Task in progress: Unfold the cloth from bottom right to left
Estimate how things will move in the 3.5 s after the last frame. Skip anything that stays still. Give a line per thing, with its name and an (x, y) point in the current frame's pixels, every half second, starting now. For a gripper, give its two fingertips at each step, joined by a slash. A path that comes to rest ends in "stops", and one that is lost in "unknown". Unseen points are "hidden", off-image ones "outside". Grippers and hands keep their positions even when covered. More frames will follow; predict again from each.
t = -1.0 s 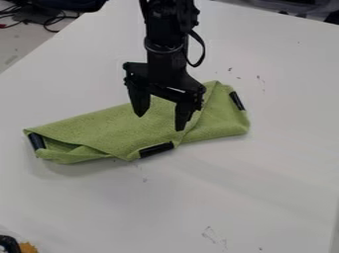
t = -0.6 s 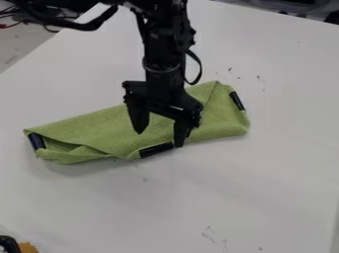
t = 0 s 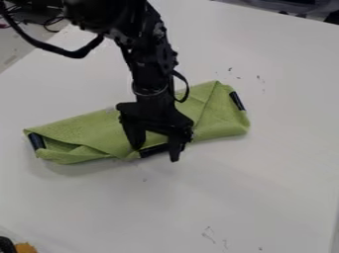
green cloth with black tape: (143, 125) (144, 125) (143, 126) (137, 121) (135, 116) (137, 112) (136, 108) (132, 99)
black robot gripper: (137, 148)/(174, 161) (140, 153)/(168, 162) (148, 158)/(156, 161) (148, 110)/(155, 113) (139, 82)/(146, 85) (119, 82)/(125, 85) (107, 77)/(115, 80) (95, 59)/(103, 63)

